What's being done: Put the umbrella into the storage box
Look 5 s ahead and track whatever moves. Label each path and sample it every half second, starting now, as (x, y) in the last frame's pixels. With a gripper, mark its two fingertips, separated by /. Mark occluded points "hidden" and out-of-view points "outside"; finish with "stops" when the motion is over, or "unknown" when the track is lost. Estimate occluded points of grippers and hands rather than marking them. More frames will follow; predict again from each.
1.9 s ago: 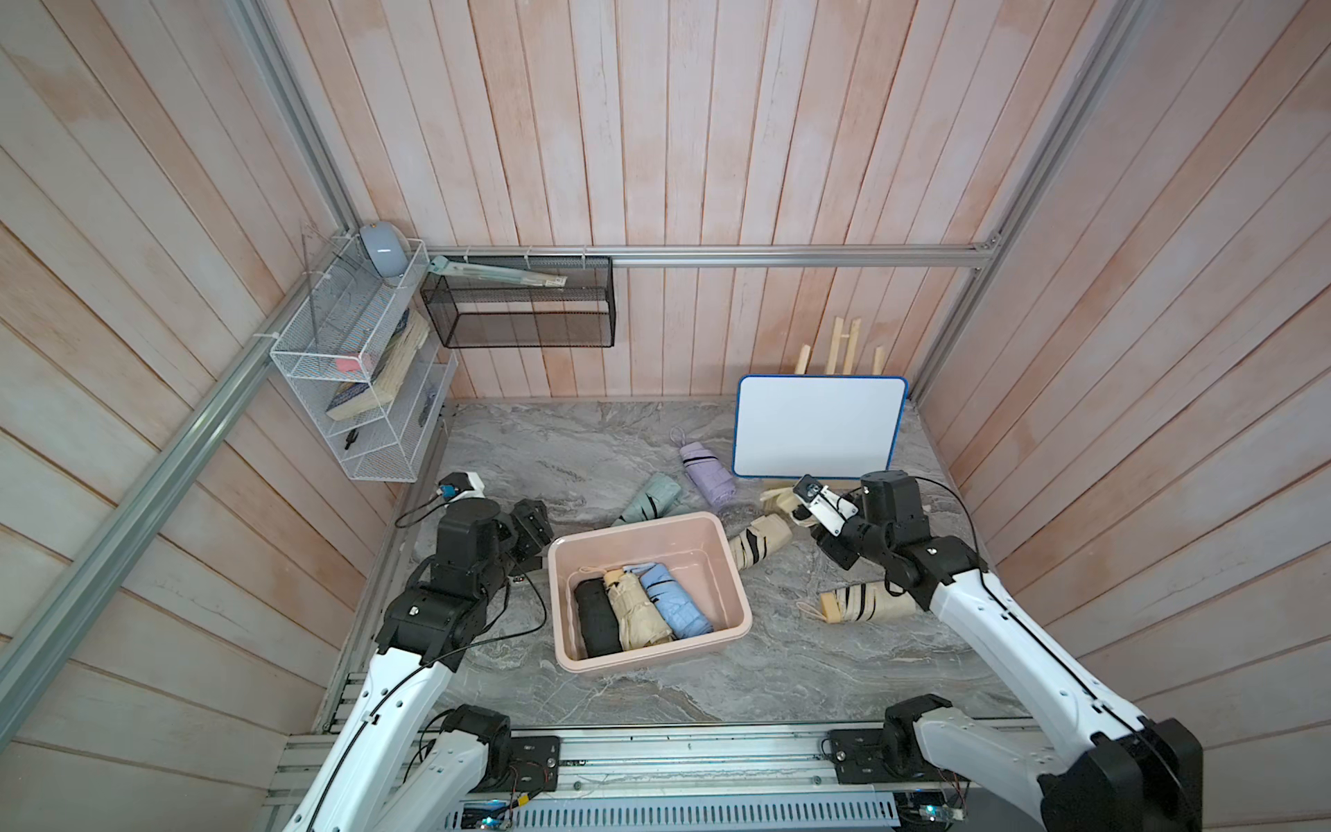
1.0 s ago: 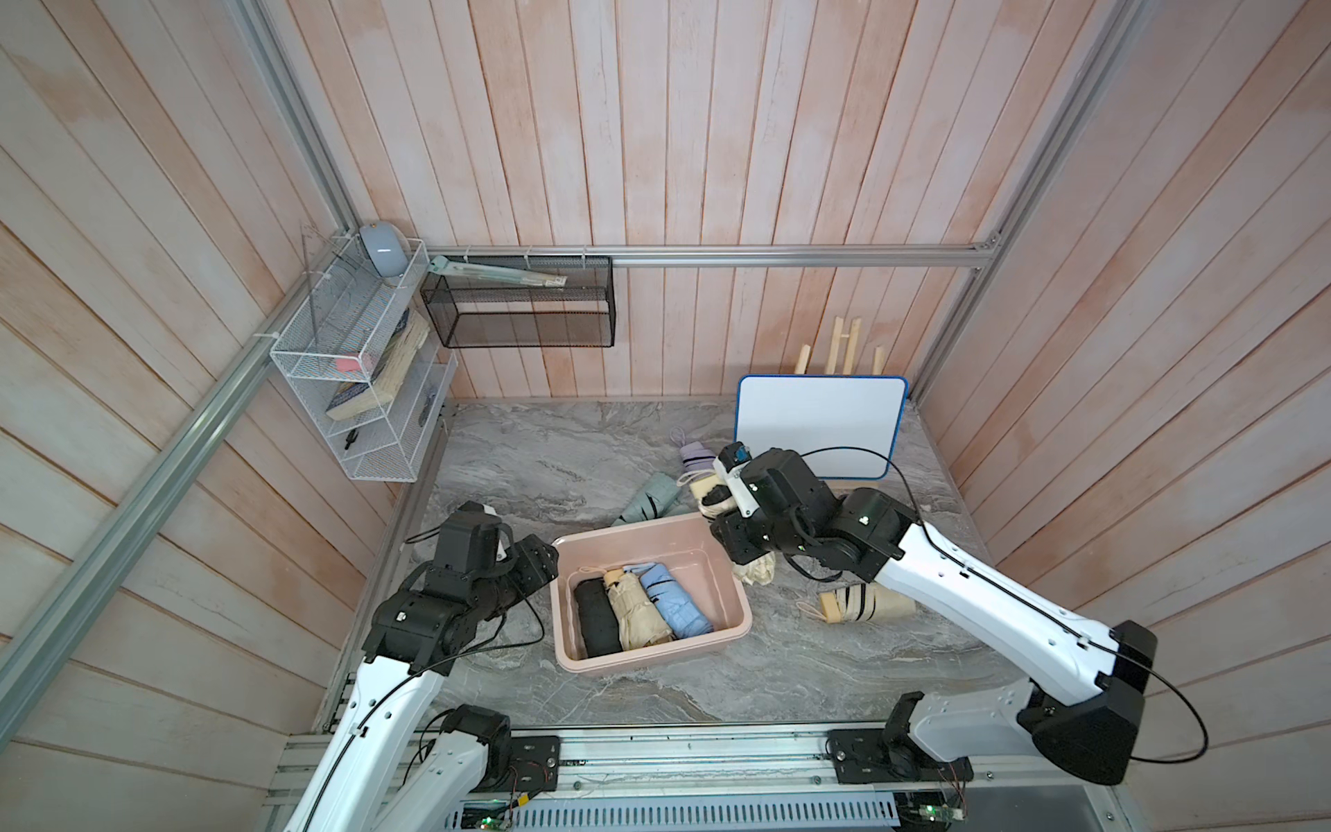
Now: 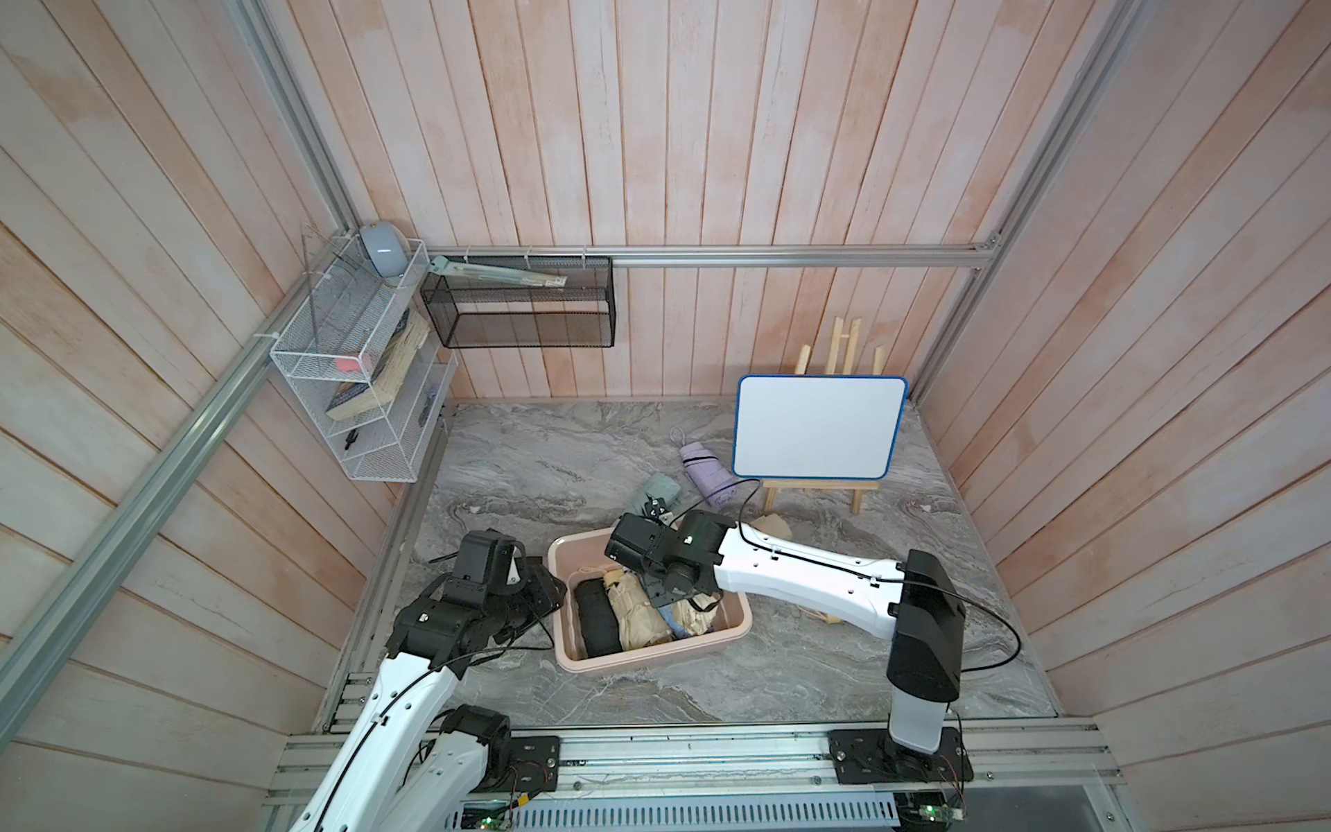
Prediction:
robot's left gripper: (541, 604)/(565, 588) (544, 600)/(566, 585) (544, 600)/(566, 585) (545, 599)/(565, 584) (541, 600)/(567, 582) (525, 563)/(560, 544) (519, 532)/(551, 513) (511, 527)/(542, 506) stops
robot's right gripper: (662, 581)/(684, 573) (679, 585)/(702, 577) (662, 573)/(691, 563) (690, 605)/(700, 601) (671, 609)/(698, 597) (697, 510)/(736, 506) (772, 524)/(810, 546) (766, 518)/(798, 549) (753, 513)/(786, 544) stops

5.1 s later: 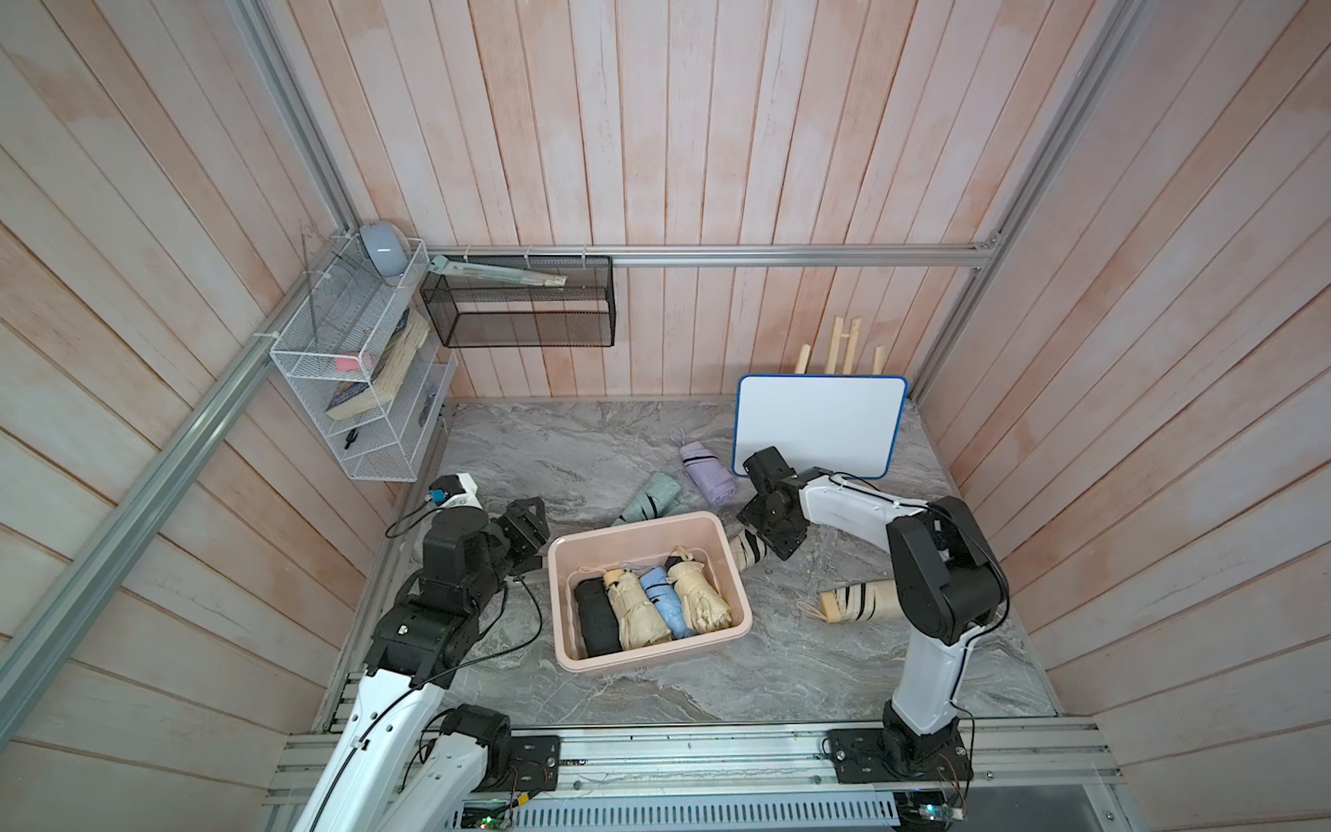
beige umbrella with black stripes: (753, 545) (761, 555) (800, 552) (821, 508) (809, 437) (782, 410) (767, 416) (769, 416) (772, 416) (759, 435) (728, 465)
robot's left gripper: (511, 523)/(541, 502) (510, 522)/(539, 502) (538, 484)/(571, 473) (670, 445)/(710, 456) (703, 421)/(750, 436) (727, 418)/(773, 433) (740, 405)/(771, 417) (753, 409)/(780, 420) (760, 414)/(773, 419) (742, 428)/(756, 432) (714, 451)/(726, 454)
robot's right gripper: (749, 519)/(775, 543) (763, 529)/(782, 548) (813, 529)/(830, 551) (844, 477)/(856, 502) (832, 410)/(838, 436) (806, 384)/(806, 412) (792, 394)/(789, 422) (793, 395)/(789, 423) (794, 388)/(788, 428) (813, 395)/(844, 424) (764, 475)/(806, 436)

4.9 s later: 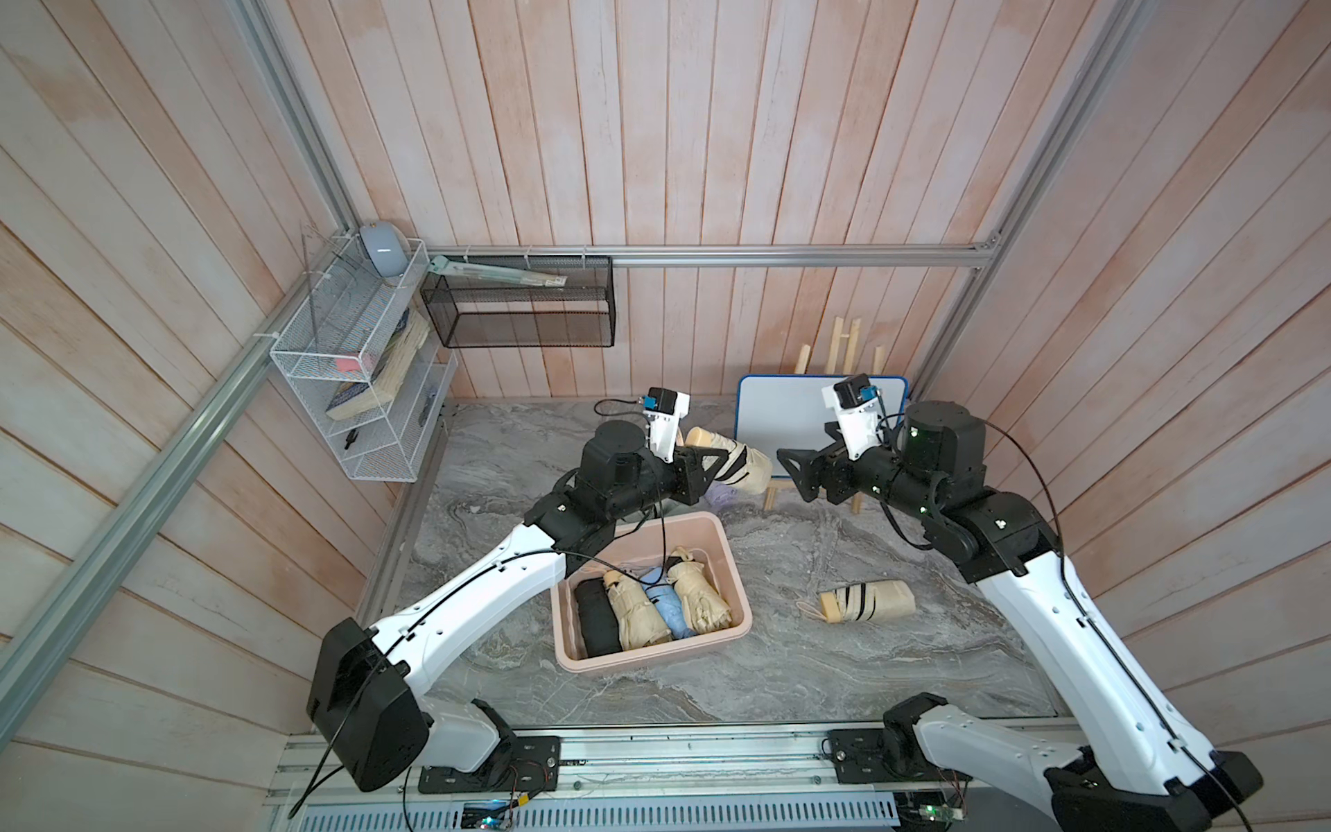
beige umbrella with black stripes: (728, 462) (728, 479) (726, 485) (717, 486) (697, 495) (664, 529) (627, 562) (602, 596) (596, 606) stops
robot's left gripper: (715, 452)/(728, 455) (719, 470)/(731, 473) (721, 476)/(732, 480) (716, 478)/(728, 481) (676, 479)/(711, 495) (556, 492)/(599, 489) (501, 538)/(547, 514) (483, 555)/(526, 528) (480, 561)/(522, 532) (490, 563)/(531, 535) (519, 534)/(565, 512)
robot's right gripper: (777, 454)/(823, 427) (728, 522)/(753, 461) (714, 509)/(733, 463) (709, 503)/(723, 471) (691, 508)/(708, 479) (646, 548)/(667, 526) (607, 562)/(632, 556) (576, 588)/(601, 583) (577, 602)/(602, 596) (562, 604)/(605, 594) (595, 561)/(639, 554)

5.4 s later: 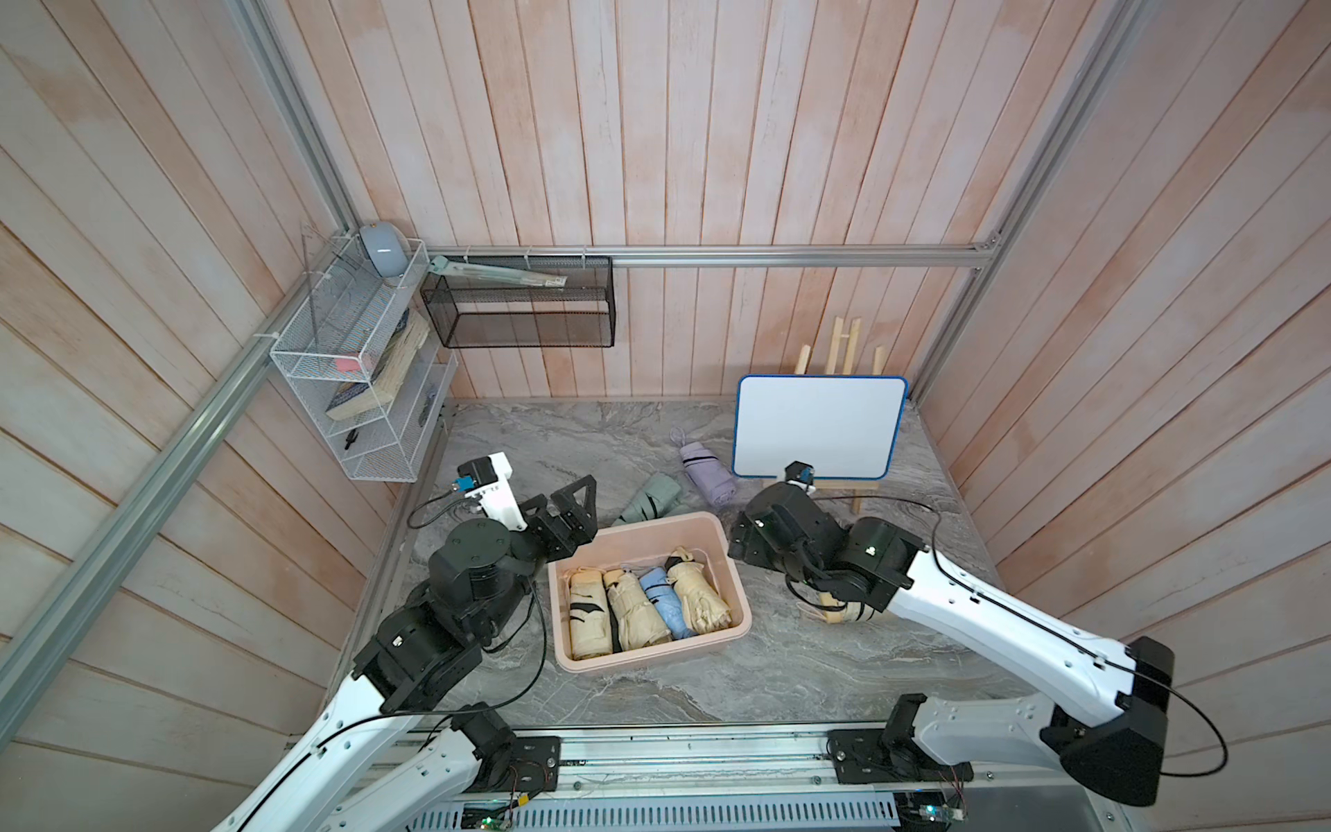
beige umbrella with black stripes: (867, 601) (867, 601) (867, 601) (868, 595) (870, 584) (871, 574) (863, 522) (810, 495) (771, 488) (748, 485) (745, 486)
robot's left gripper: (545, 497)/(593, 480) (561, 483)/(609, 466) (571, 479)/(619, 460) (575, 472)/(622, 452) (576, 466)/(624, 445) (577, 462)/(623, 441) (615, 445)/(661, 431) (685, 459)/(722, 452) (705, 481)/(739, 471) (721, 488)/(740, 482) (727, 485)/(737, 482)
robot's right gripper: (730, 528)/(775, 540) (829, 548)/(864, 586) (857, 563)/(884, 613) (868, 569)/(887, 618) (869, 579)/(883, 613) (877, 566)/(886, 594) (885, 498)/(890, 525) (821, 470)/(825, 497) (772, 460)/(775, 488) (756, 461)/(757, 490) (753, 453)/(755, 494)

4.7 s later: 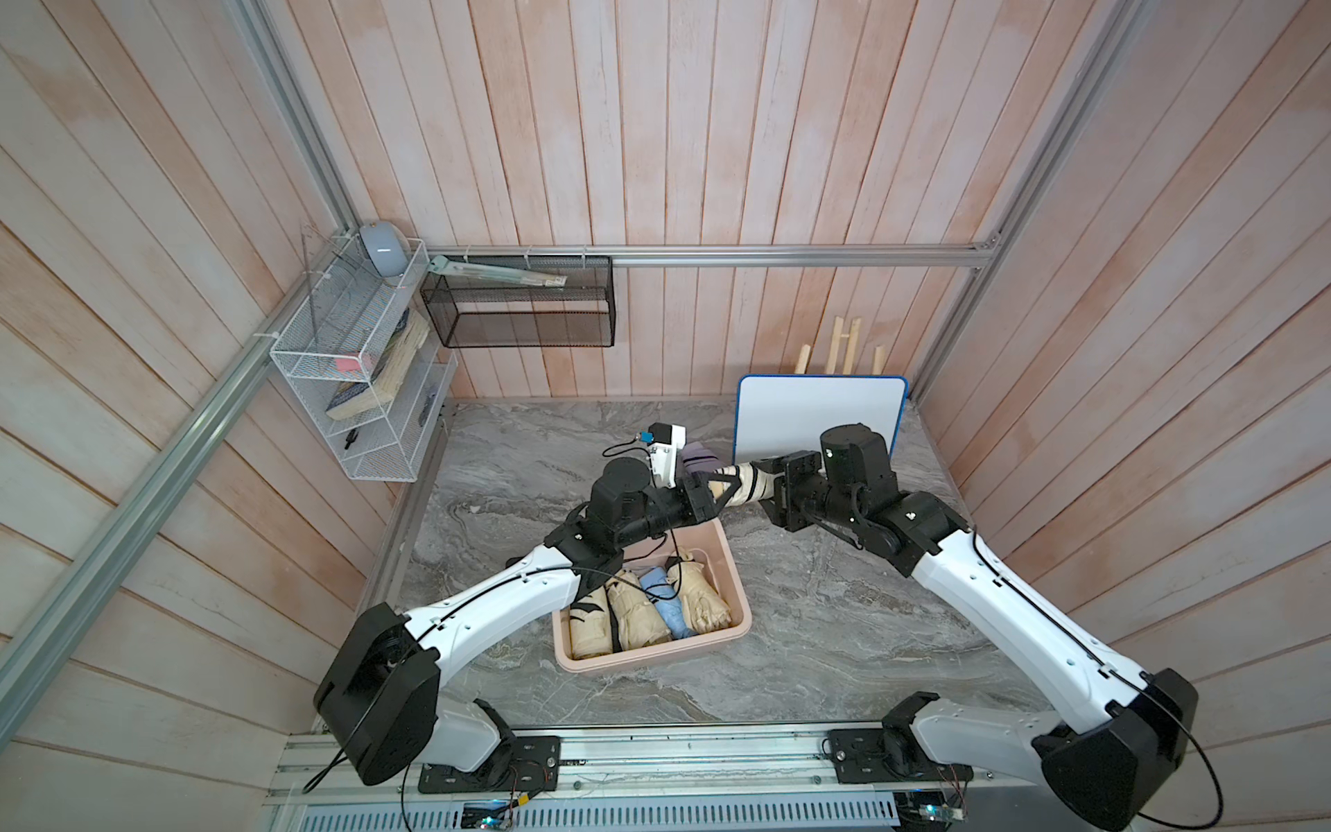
beige umbrella with black stripes: (747, 485) (745, 487) (720, 493) (704, 524) (709, 533) (709, 536) (696, 548) (673, 574) (644, 557) (642, 567) (653, 590)
robot's left gripper: (726, 485)/(739, 481) (723, 487)/(733, 484) (698, 496)/(708, 493) (700, 523)/(710, 523) (701, 527)/(711, 527) (700, 533)/(709, 534) (675, 527)/(707, 536) (619, 520)/(658, 532) (537, 536)/(587, 524) (508, 549)/(558, 526) (512, 555)/(561, 531)
robot's right gripper: (754, 461)/(755, 491) (757, 457)/(763, 498) (750, 456)/(782, 463) (717, 532)/(738, 477) (715, 562)/(723, 508) (713, 557)/(718, 518) (699, 564)/(705, 534) (673, 600)/(683, 571) (633, 581)/(652, 563) (624, 578)/(648, 569) (633, 589)/(657, 581)

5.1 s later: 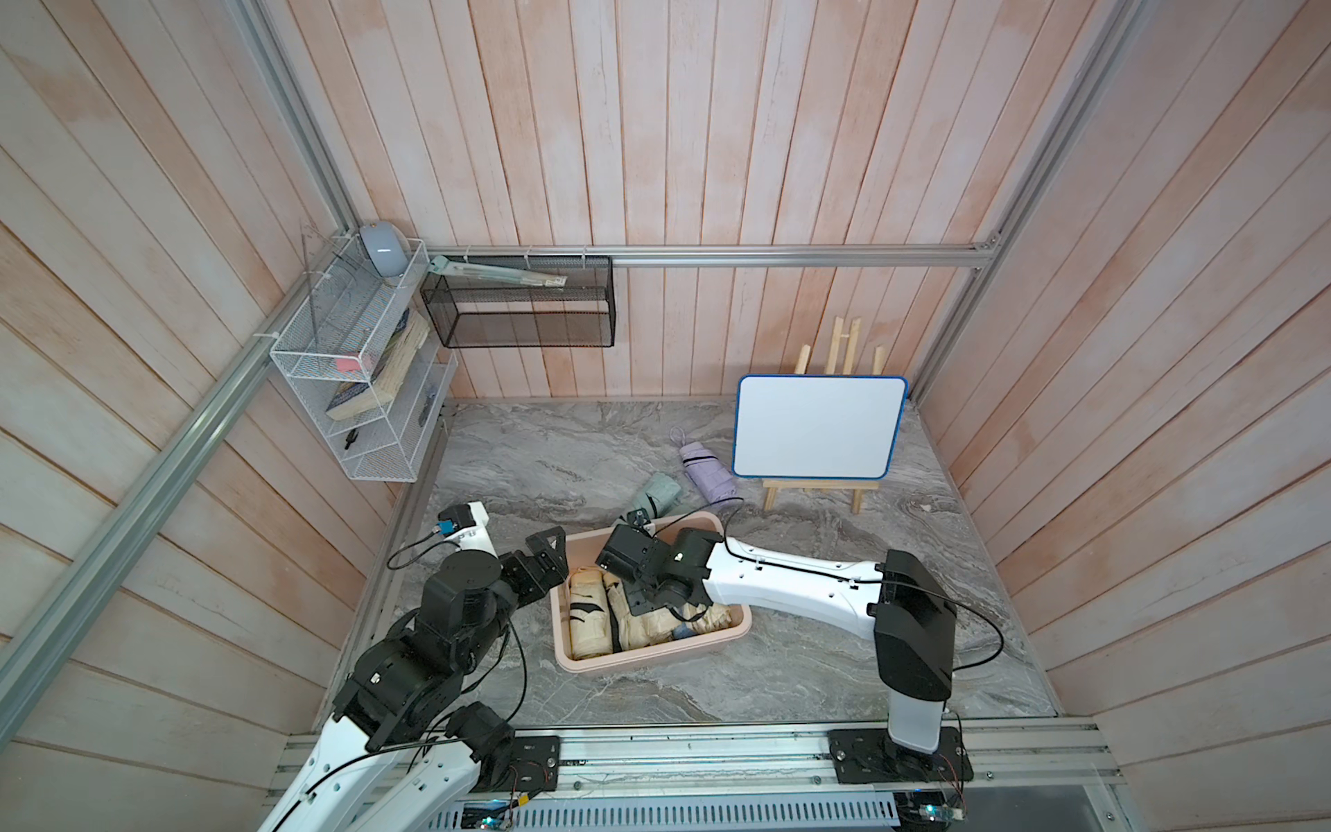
beige folded umbrella: (699, 595) (699, 595) (699, 595) (699, 595) (699, 595) (703, 613) (703, 624) stops
robot's left gripper: (513, 556)/(562, 532) (523, 555)/(575, 533) (541, 518)/(596, 503) (551, 514)/(605, 503) (623, 479)/(661, 478) (655, 521)/(689, 530) (635, 467)/(682, 467) (629, 478)/(671, 489) (630, 487)/(667, 510) (628, 502)/(657, 520) (633, 503)/(651, 516)
robot's right gripper: (634, 589)/(658, 581) (625, 593)/(670, 577) (661, 495)/(708, 485) (710, 478)/(753, 471) (734, 464)/(775, 456) (753, 461)/(793, 454) (763, 460)/(803, 453) (774, 462)/(816, 456) (782, 459)/(824, 453) (787, 459)/(830, 454) (792, 457)/(835, 454)

